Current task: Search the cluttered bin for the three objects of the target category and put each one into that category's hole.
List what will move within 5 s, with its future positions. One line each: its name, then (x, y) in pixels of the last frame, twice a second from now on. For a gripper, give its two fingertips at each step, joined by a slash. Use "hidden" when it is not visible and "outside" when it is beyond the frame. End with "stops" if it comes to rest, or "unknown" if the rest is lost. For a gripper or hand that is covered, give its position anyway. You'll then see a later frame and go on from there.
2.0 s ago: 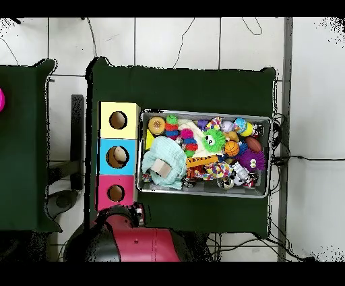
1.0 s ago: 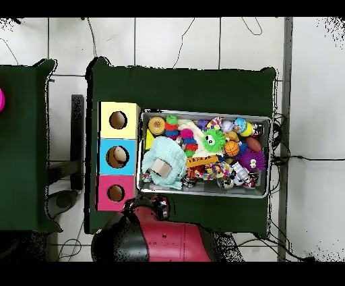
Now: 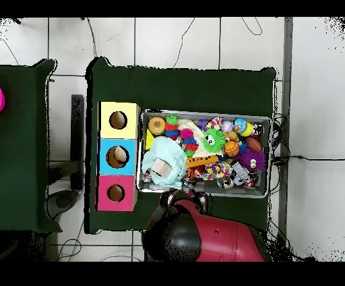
gripper: (184, 189)/(197, 189) (189, 185)/(202, 185) (190, 178)/(203, 177) (195, 174)/(207, 172) (199, 165)/(211, 163) (198, 158)/(210, 155) (192, 152)/(203, 148) (180, 149)/(190, 145) (167, 151)/(177, 146) (169, 155)/(179, 151) (177, 157)/(187, 153)

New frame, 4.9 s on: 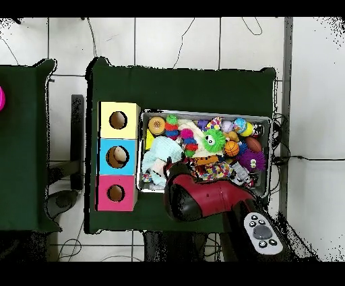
light blue knitted cloth: (165, 162) (165, 162) (165, 162) (164, 164) (163, 164) (162, 164) (161, 163) (160, 163) (161, 160) (166, 155) (175, 152)
wooden cube: (161, 168) (161, 168) (161, 168) (158, 171) (156, 172) (155, 173) (154, 173) (153, 173) (154, 172) (157, 169) (160, 176)
gripper: (174, 157)/(184, 153) (177, 158)/(187, 154) (176, 163)/(185, 159) (174, 167)/(183, 163) (170, 166)/(180, 163) (168, 166)/(177, 163) (166, 168)/(175, 165) (166, 165)/(166, 165) (167, 162)/(167, 162) (180, 154)/(180, 154) (190, 148)/(190, 148)

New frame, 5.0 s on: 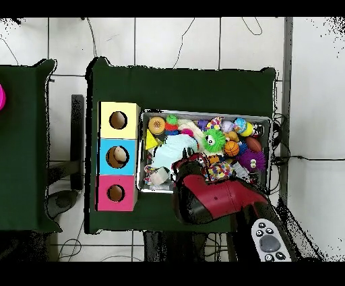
light blue knitted cloth: (175, 152) (183, 148) (189, 147) (194, 147) (207, 150) (220, 157) (220, 168) (212, 168) (204, 162) (197, 154) (193, 143)
gripper: (190, 148)/(190, 148) (197, 144)/(197, 144) (202, 145)/(202, 145) (209, 148)/(209, 148) (226, 149)/(226, 149) (241, 161)/(241, 161) (232, 173)/(232, 173) (221, 170)/(221, 170) (211, 161)/(211, 161) (201, 153)/(201, 153) (200, 138)/(200, 138)

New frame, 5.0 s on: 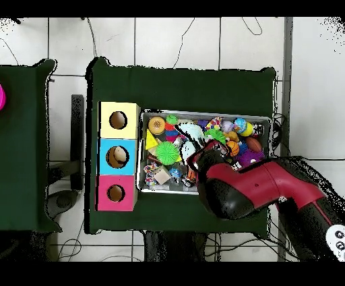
light blue knitted cloth: (193, 143) (198, 128) (205, 129) (207, 133) (208, 135) (212, 135) stops
gripper: (200, 138)/(200, 138) (208, 123)/(208, 123) (215, 123)/(215, 123) (217, 129)/(217, 129) (218, 132)/(218, 132) (212, 136)/(219, 126) (211, 136)/(217, 127) (200, 151)/(205, 141) (183, 159)/(188, 151) (191, 166)/(198, 159) (202, 173)/(210, 168)

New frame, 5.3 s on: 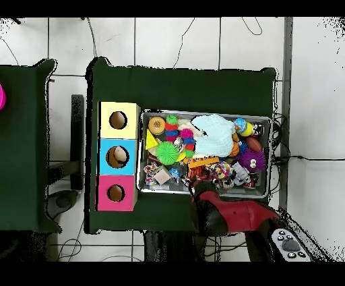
wooden cube: (162, 175) (162, 175) (162, 175) (161, 175) (160, 174) (159, 173) (159, 173) (159, 173) (158, 171) (157, 168) (157, 168)
clear plastic bottle with blue label: (176, 174) (176, 174) (176, 174) (176, 174) (176, 174) (176, 174) (175, 173) (175, 172) (176, 170) (177, 168) (178, 162)
gripper: (198, 176)/(207, 171) (185, 180)/(195, 177) (174, 178)/(184, 175) (171, 181)/(181, 179) (172, 183)/(182, 181) (174, 183)/(184, 181) (173, 182)/(183, 180) (171, 179)/(181, 177) (174, 175)/(176, 175) (174, 174)/(175, 174) (175, 166)/(177, 166)

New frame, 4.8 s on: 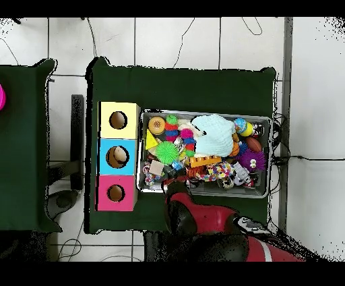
clear plastic bottle with blue label: (177, 166) (180, 156) (181, 149) (182, 148) (181, 144) (176, 140) (164, 137) (146, 139) (132, 143) (130, 146) (128, 147)
gripper: (174, 171)/(176, 171) (178, 162)/(179, 162) (177, 156)/(179, 156) (178, 156)/(180, 155) (178, 151)/(180, 151) (176, 147)/(177, 146) (164, 144)/(166, 144) (143, 146)/(145, 145) (132, 149)/(134, 149) (131, 152)/(133, 152) (129, 153)/(131, 152)

